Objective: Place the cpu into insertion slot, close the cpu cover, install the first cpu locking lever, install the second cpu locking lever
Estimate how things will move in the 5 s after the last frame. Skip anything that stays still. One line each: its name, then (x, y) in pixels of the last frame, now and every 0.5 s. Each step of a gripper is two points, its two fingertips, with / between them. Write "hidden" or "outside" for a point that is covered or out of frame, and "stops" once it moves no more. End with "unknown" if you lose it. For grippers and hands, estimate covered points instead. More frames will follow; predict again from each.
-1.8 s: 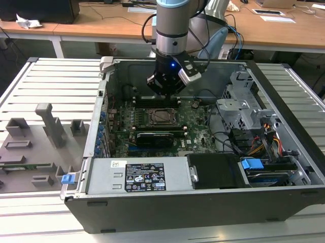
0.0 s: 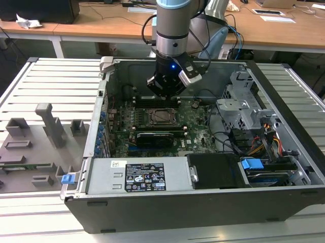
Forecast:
gripper: (167, 106)/(167, 106) (167, 104)/(167, 104) (168, 101)/(168, 101) (168, 103)/(168, 103) (168, 105)/(168, 105) (167, 107)/(167, 107) (167, 109)/(167, 109) (168, 111)/(167, 111) (168, 114)/(168, 114) stops

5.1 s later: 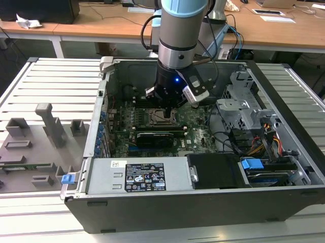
metal cpu locking lever: (169, 119) (168, 119) (167, 120) (166, 120) (165, 120) (164, 121) (163, 121) stops
gripper: (167, 117)/(167, 117) (166, 118)/(165, 118) (162, 119)/(162, 119) (161, 120)/(161, 120) (160, 121)/(160, 121) (158, 122)/(158, 122) (157, 122)/(157, 122) (156, 123)/(156, 123) (155, 122)/(155, 122) (153, 122)/(153, 122) (152, 122)/(152, 122)

